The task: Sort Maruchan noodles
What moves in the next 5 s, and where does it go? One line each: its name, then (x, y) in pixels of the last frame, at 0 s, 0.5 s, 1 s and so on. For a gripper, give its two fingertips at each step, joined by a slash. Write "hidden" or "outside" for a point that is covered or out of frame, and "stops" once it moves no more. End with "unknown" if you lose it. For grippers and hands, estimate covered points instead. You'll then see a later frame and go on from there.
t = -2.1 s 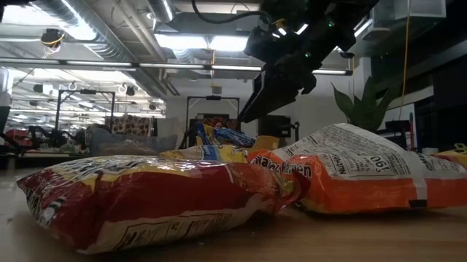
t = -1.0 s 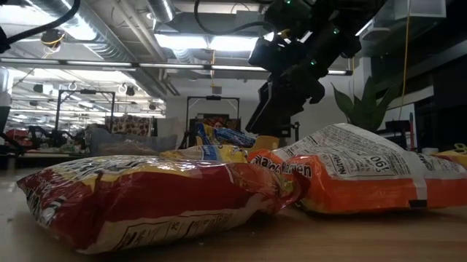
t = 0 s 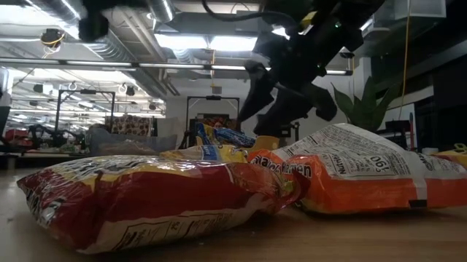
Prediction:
blue and yellow ramen packet: (206, 156) (206, 156) (205, 156) (200, 156) (199, 156) (199, 156) (199, 156) (200, 156) (200, 156) (200, 156) (177, 156)
robot's left gripper: (149, 8)/(150, 7) (180, 99)/(184, 92) (189, 115)/(193, 108) (164, 128)/(170, 114) (165, 140)/(173, 125) (147, 163)/(160, 145) (144, 178)/(159, 162) (147, 176)/(161, 160) (154, 172)/(173, 143) (161, 176)/(184, 143) (160, 177)/(182, 146)
robot's right gripper: (255, 132)/(242, 121) (280, 145)/(266, 140) (262, 133)/(267, 147) (225, 145)/(243, 164) (219, 143)/(238, 162) (220, 144)/(238, 162) (220, 144)/(239, 162) (220, 144)/(239, 162) (220, 144)/(238, 162) (217, 151)/(235, 168) (201, 153)/(219, 173)

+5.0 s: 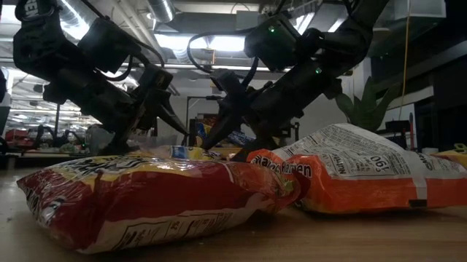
blue and yellow ramen packet: (177, 156) (176, 154) (183, 142) (212, 107) (235, 99) (245, 117) (247, 126) stops
robot's left gripper: (160, 177)/(182, 146) (165, 169)/(175, 156) (176, 144)/(180, 138) (198, 91)/(198, 89) (216, 72)/(216, 71) (235, 107)/(235, 106) (232, 120)/(232, 119) (234, 122)/(234, 116) (242, 120)/(242, 108) (246, 109)/(244, 97) (273, 99)/(273, 98)
robot's right gripper: (201, 153)/(219, 173) (201, 152)/(218, 173) (249, 126)/(264, 142) (279, 85)/(293, 98) (293, 68)/(306, 79) (299, 73)/(312, 83) (300, 74)/(313, 83) stops

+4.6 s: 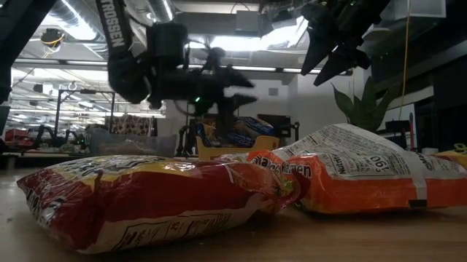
robot's left gripper: (255, 99)/(253, 87) (274, 98)/(274, 98) (255, 128)/(255, 128) (255, 119)/(255, 119) (245, 128)/(245, 128) (257, 102)/(258, 102) (267, 63)/(267, 63) (230, 45)/(231, 42) (196, 97)/(206, 85) (211, 140)/(223, 124) (222, 162)/(233, 145)
robot's right gripper: (302, 76)/(314, 84) (303, 76)/(315, 85) (307, 79)/(319, 87) (307, 80)/(319, 87) (307, 80)/(319, 87) (307, 80)/(319, 87) (306, 82)/(319, 91) (292, 108)/(308, 124) (277, 135)/(301, 157) (268, 151)/(293, 171) (259, 155)/(282, 176)

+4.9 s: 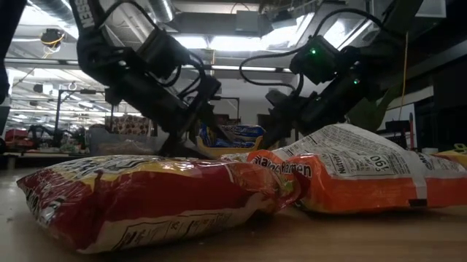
red and white ramen packet: (244, 162) (242, 161) (239, 161) (236, 161) (233, 160) (231, 161) stops
robot's left gripper: (219, 160)/(231, 143) (233, 158)/(244, 141) (225, 160)/(236, 141) (223, 149)/(235, 129) (202, 141)/(213, 120) (186, 152)/(204, 125) (182, 180)/(202, 157) (179, 186)/(200, 163) (204, 168)/(222, 147) (190, 181)/(211, 162) (190, 181)/(211, 162)
robot's right gripper: (259, 155)/(282, 176) (253, 158)/(274, 177) (259, 164)/(266, 170) (258, 163)/(263, 168) (250, 142)/(254, 147) (258, 149)/(263, 157) (251, 141)/(270, 166) (254, 144)/(270, 166) (255, 143)/(270, 165) (255, 144)/(270, 165) (241, 140)/(256, 163)

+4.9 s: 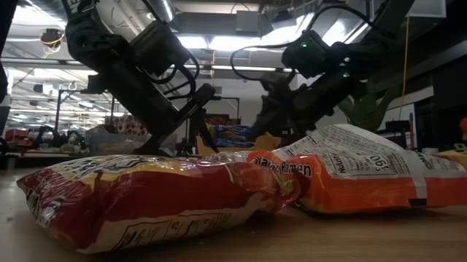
robot's left gripper: (189, 181)/(210, 163) (195, 176)/(214, 157) (202, 169)/(214, 158) (209, 157)/(216, 149) (216, 124)/(220, 117) (200, 125)/(203, 121) (190, 159)/(206, 143) (195, 184)/(217, 163) (197, 165)/(217, 145) (204, 174)/(223, 153) (204, 173)/(222, 152)
robot's right gripper: (246, 140)/(261, 162) (222, 132)/(236, 157) (225, 135)/(239, 160) (235, 130)/(247, 157) (255, 97)/(264, 121) (261, 121)/(273, 138) (249, 151)/(266, 171) (246, 153)/(265, 174) (246, 153)/(266, 174) (246, 153)/(265, 174) (243, 144)/(260, 171)

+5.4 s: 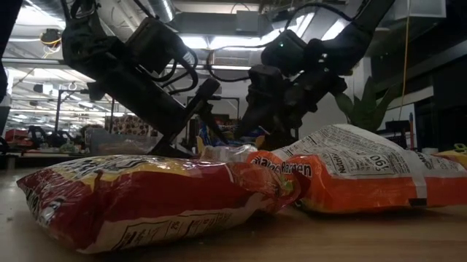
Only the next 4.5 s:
red and white ramen packet: (228, 156) (229, 150) (228, 146) (231, 128) (222, 109) (190, 110) (157, 110) (133, 111) (124, 122) (124, 131)
robot's left gripper: (208, 168)/(224, 149) (216, 161)/(228, 144) (226, 149)/(230, 142) (234, 113)/(234, 113) (226, 102)/(226, 102) (203, 92)/(203, 92) (161, 94)/(161, 94) (142, 94)/(142, 94) (132, 114)/(132, 114) (133, 121)/(133, 121)
robot's right gripper: (236, 135)/(248, 160) (229, 125)/(240, 149) (235, 126)/(245, 151) (237, 109)/(245, 134) (238, 85)/(246, 109) (241, 87)/(250, 109) (241, 90)/(251, 111) (241, 94)/(252, 113) stops

